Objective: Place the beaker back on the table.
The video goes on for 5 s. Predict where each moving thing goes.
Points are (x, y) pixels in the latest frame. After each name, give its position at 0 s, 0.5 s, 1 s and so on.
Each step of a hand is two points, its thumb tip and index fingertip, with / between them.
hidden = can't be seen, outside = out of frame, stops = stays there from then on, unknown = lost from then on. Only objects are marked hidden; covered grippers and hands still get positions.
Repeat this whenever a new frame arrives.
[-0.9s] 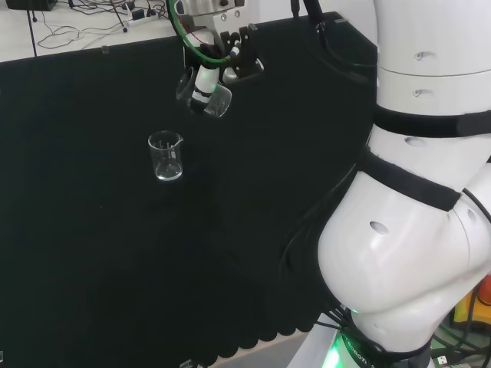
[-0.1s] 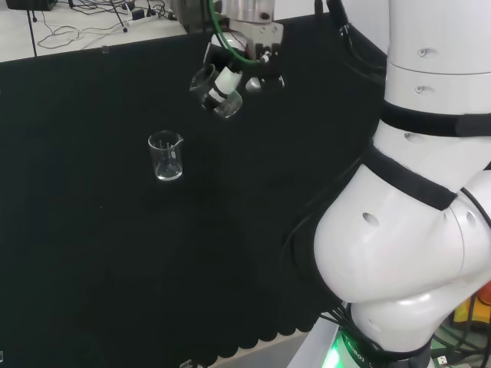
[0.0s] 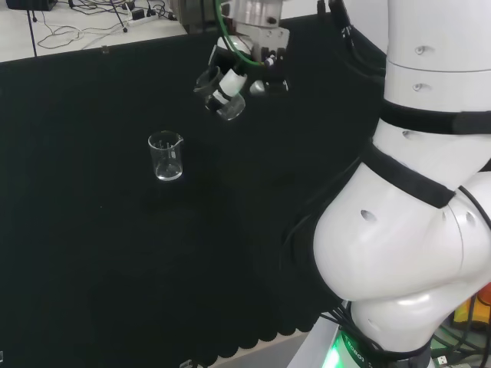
clear glass beaker: (220, 94) (233, 104) (237, 109) (240, 114) (242, 116) (243, 119) (247, 122) (249, 124) stops
black and white robot hand: (211, 108)/(206, 81) (223, 116)/(221, 89) (228, 120)/(226, 92) (231, 124)/(231, 96) (232, 126)/(233, 99) (233, 128)/(235, 101) (236, 131)/(240, 104) (238, 133)/(242, 105) (239, 131)/(243, 101) (240, 125)/(243, 92) (241, 118)/(243, 82)

